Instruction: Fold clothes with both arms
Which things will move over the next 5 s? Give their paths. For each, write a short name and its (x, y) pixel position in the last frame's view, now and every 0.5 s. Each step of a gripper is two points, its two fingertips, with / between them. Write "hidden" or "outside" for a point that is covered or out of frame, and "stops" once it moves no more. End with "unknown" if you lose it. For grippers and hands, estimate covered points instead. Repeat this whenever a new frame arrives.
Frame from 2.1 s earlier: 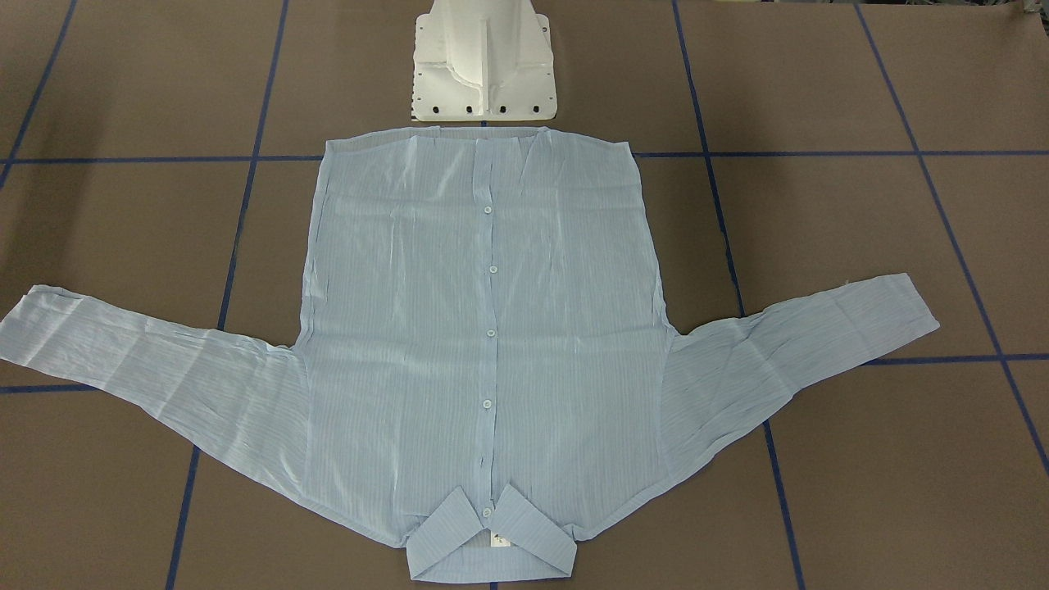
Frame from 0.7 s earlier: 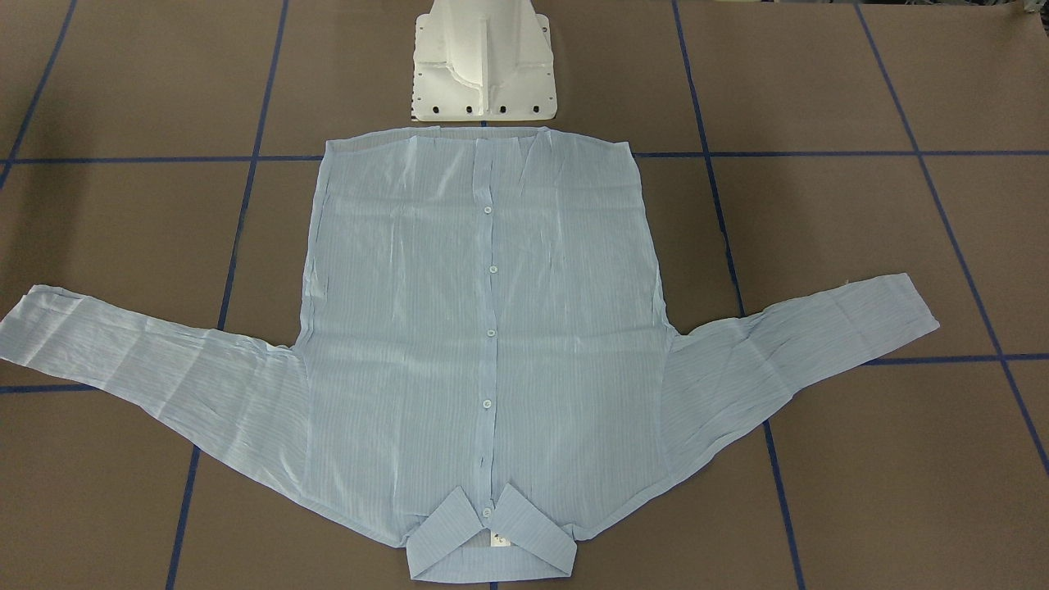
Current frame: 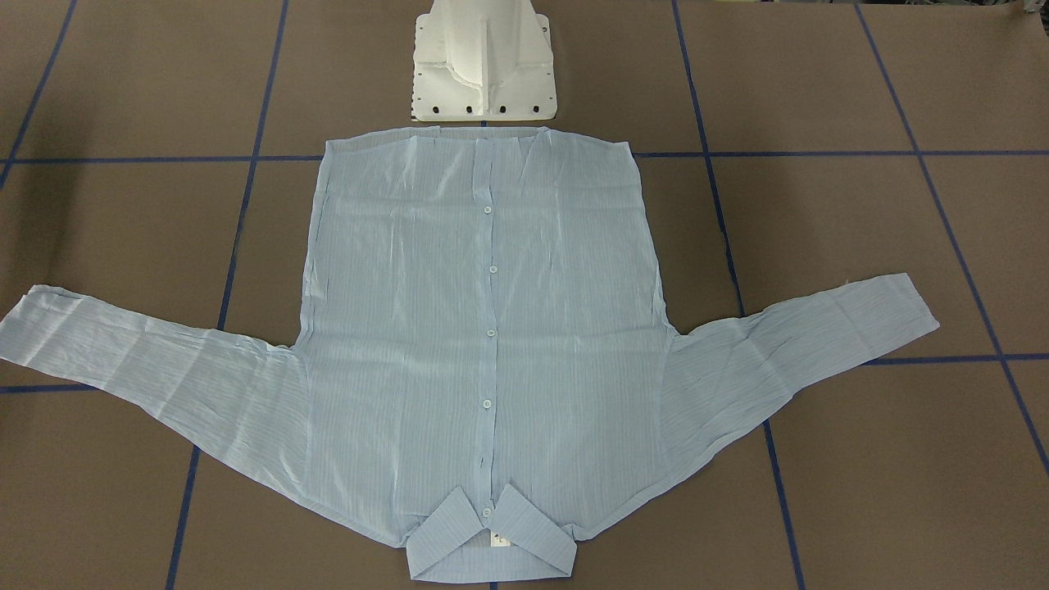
light blue button-up shirt: (479, 344) (479, 344) (479, 344) (479, 344) (479, 344) (479, 344) (486, 344) (502, 344) (516, 344) stops
robot's right gripper: outside (1, 317)/outside (32, 316)/outside (36, 310)/outside (38, 312)/(14, 313) (29, 316)/(28, 316) (59, 338)/(59, 338) (231, 363)/(230, 363) (442, 346)/(441, 347) (557, 328)/(557, 328) (595, 300)/(558, 311)

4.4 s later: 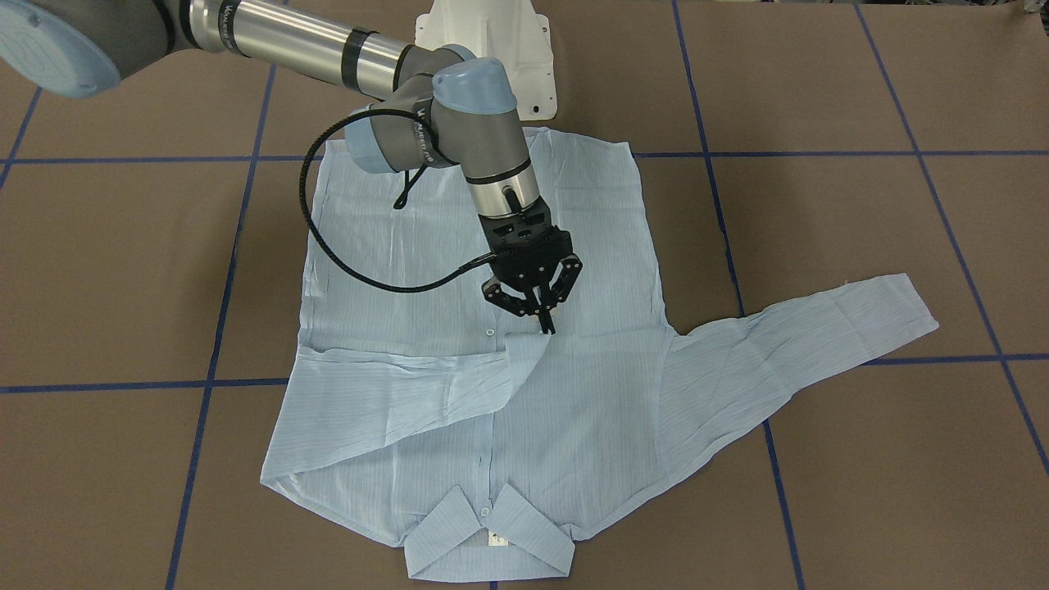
robot's left gripper: outside outside outside outside/(1031, 247) (997, 305)/(939, 284) (965, 291)/(923, 278) (933, 285)/(899, 276) (917, 285)/(885, 276) (912, 286)/(885, 279) (901, 282)/(900, 282) (883, 278)/(883, 278)
robot's right gripper: (548, 333)/(548, 333) (591, 303)/(561, 314) (564, 331)/(498, 338) (395, 378)/(319, 384) (172, 359)/(90, 371) (56, 340)/outside (44, 327)/outside stops

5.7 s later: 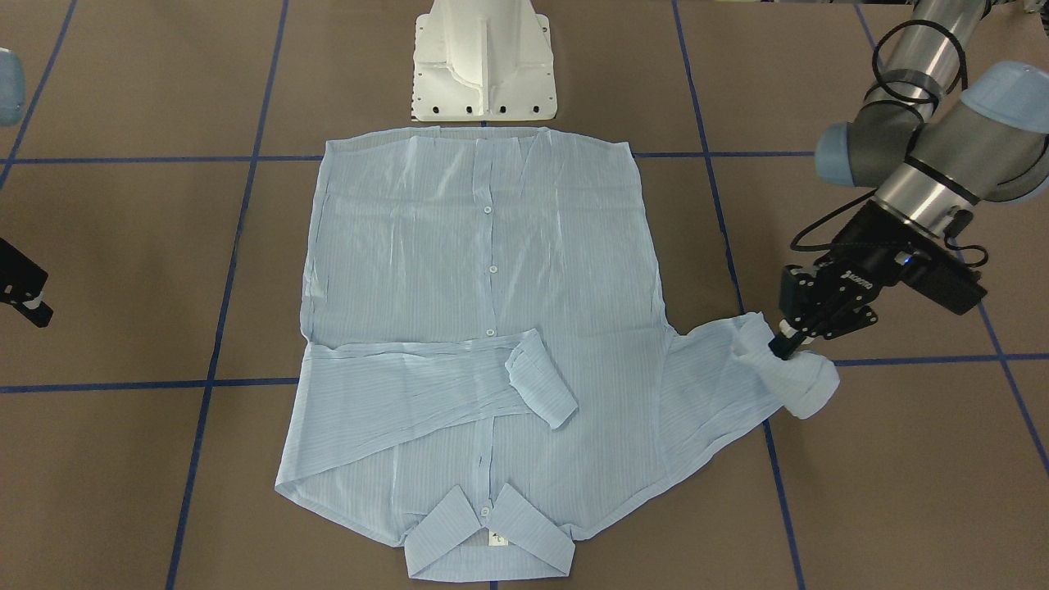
light blue button-up shirt: (506, 346) (494, 347) (485, 347) stops
robot's left gripper: (778, 351)/(777, 351) (551, 327)/(550, 327) (437, 291)/(437, 291) (427, 290)/(386, 272) (475, 296)/(419, 270) (590, 275)/(534, 250) (669, 216)/(615, 195) (659, 172)/(610, 162) (644, 159)/(611, 155) (636, 157)/(611, 155) (617, 156)/(617, 156)
robot's right gripper: (46, 321)/outside (46, 324)/outside (46, 325)/outside (48, 325)/outside (118, 314)/(39, 320) (246, 252)/(178, 254) (304, 178)/(246, 175) (333, 155)/(279, 153) stops

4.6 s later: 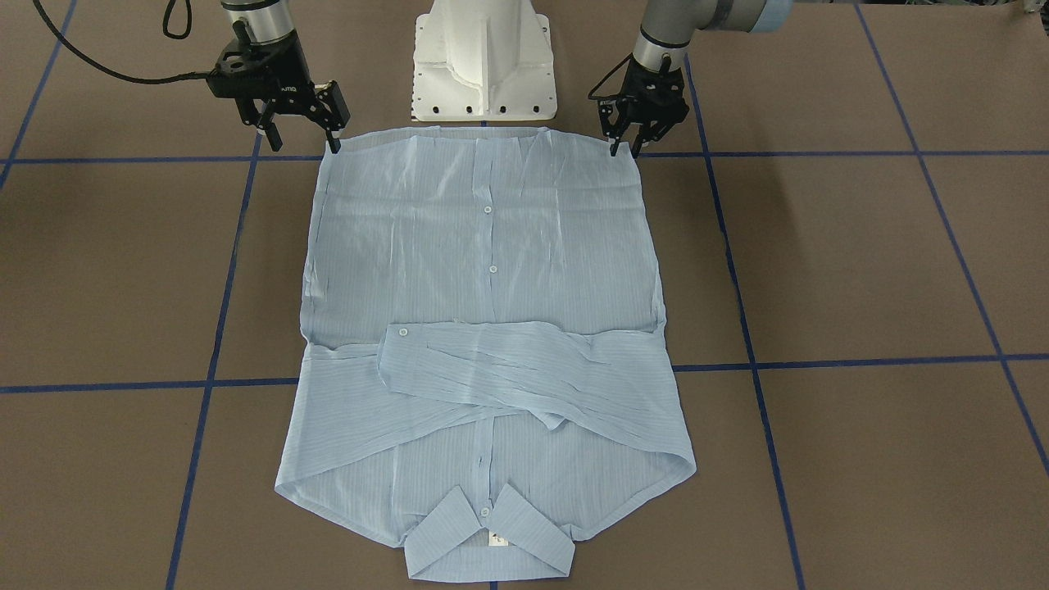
light blue button-up shirt: (485, 347) (485, 347) (485, 347) (485, 347) (485, 347) (485, 347) (480, 324) (473, 293) (468, 273) (471, 292) (474, 310)
robot's left gripper: (633, 157)/(612, 155) (616, 156)/(616, 156) (614, 155)/(614, 155) (615, 161)/(615, 161) (616, 162)/(616, 162) (616, 163)/(616, 163) (615, 161)/(615, 161) (608, 127)/(608, 127) (619, 11)/(619, 11) (606, 60)/(606, 60) (644, 171)/(644, 171)
robot's right gripper: (336, 152)/(282, 150) (335, 150)/(281, 148) (341, 142)/(291, 139) (339, 146)/(299, 143) (338, 149)/(306, 148) (344, 150)/(321, 149) (331, 152)/(330, 152) (316, 106)/(316, 106) (293, 27)/(292, 27) (299, 48)/(299, 48) (278, 131)/(278, 131)

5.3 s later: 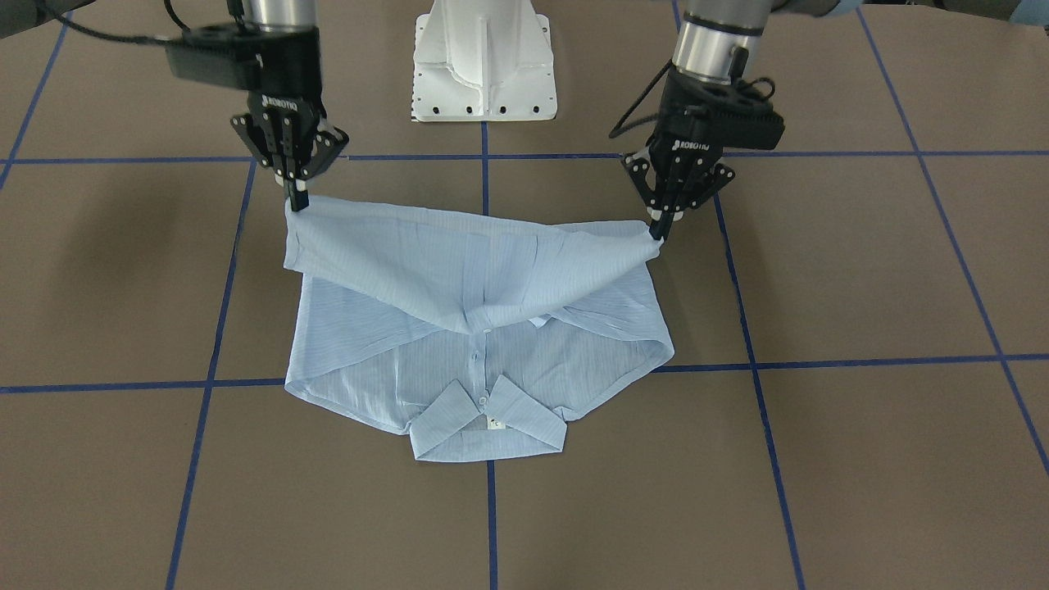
light blue button-up shirt: (475, 320) (476, 324) (477, 329) (477, 331) (477, 331) (477, 331) (489, 325) (521, 324) (585, 343) (640, 399) (664, 424)
robot's left gripper: (657, 238)/(657, 238) (654, 350)/(654, 350) (657, 370)/(657, 370) (672, 350)/(638, 346) (688, 293)/(634, 279) (656, 257)/(608, 245) (625, 245)/(616, 242) (671, 242)/(670, 242) (777, 371)/(776, 371) (812, 540)/(811, 540) (867, 584)/(835, 582)
robot's right gripper: (298, 211)/(298, 211) (305, 334)/(305, 334) (297, 371)/(297, 371) (306, 372)/(269, 362) (302, 353)/(237, 341) (302, 351)/(237, 339) (303, 351)/(238, 339) (306, 350)/(241, 338) (319, 344)/(255, 334) (330, 335)/(265, 326) (383, 341)/(320, 331)

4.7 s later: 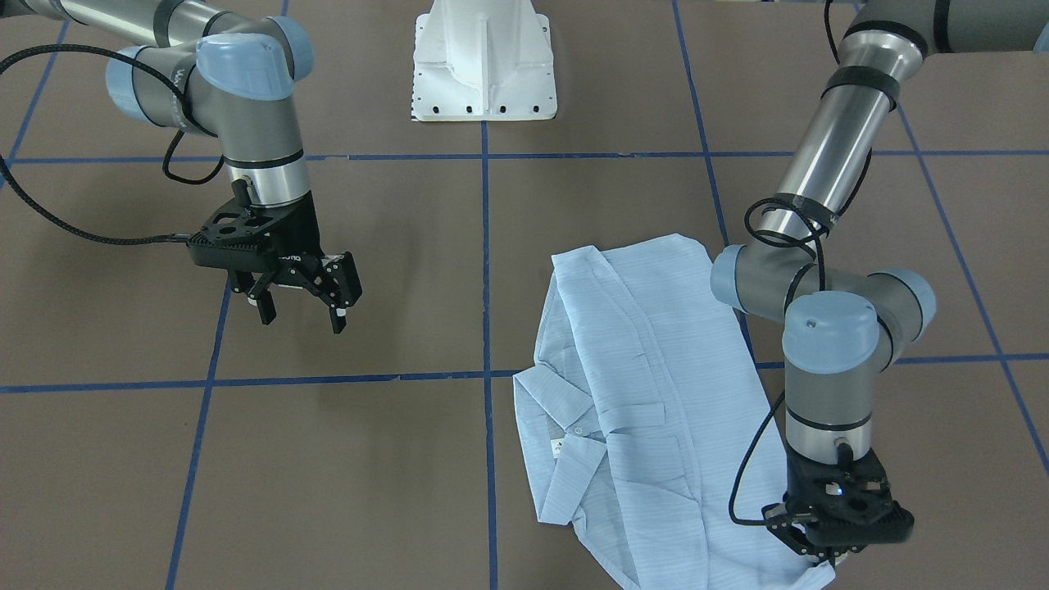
light blue button-up shirt: (662, 423) (665, 424) (665, 424) (665, 424) (665, 424) (665, 424) (665, 424) (665, 424) (626, 410) (576, 393) (528, 375)
robot's left gripper: (824, 571)/(822, 571) (891, 559)/(832, 551) (908, 501)/(826, 487) (905, 488)/(826, 474) (907, 484)/(827, 471) (907, 484)/(828, 470) (910, 480)/(831, 467) (912, 473)/(834, 459) (914, 466)/(836, 454) stops
robot's right gripper: (339, 331)/(275, 323) (430, 360)/(370, 345) (513, 373)/(466, 348) (536, 383)/(497, 360) (537, 389)/(504, 370) (539, 388)/(510, 372) (540, 389)/(514, 374) (539, 383)/(528, 377) (514, 346)/(513, 346) (427, 305)/(426, 304) (405, 294)/(393, 291)

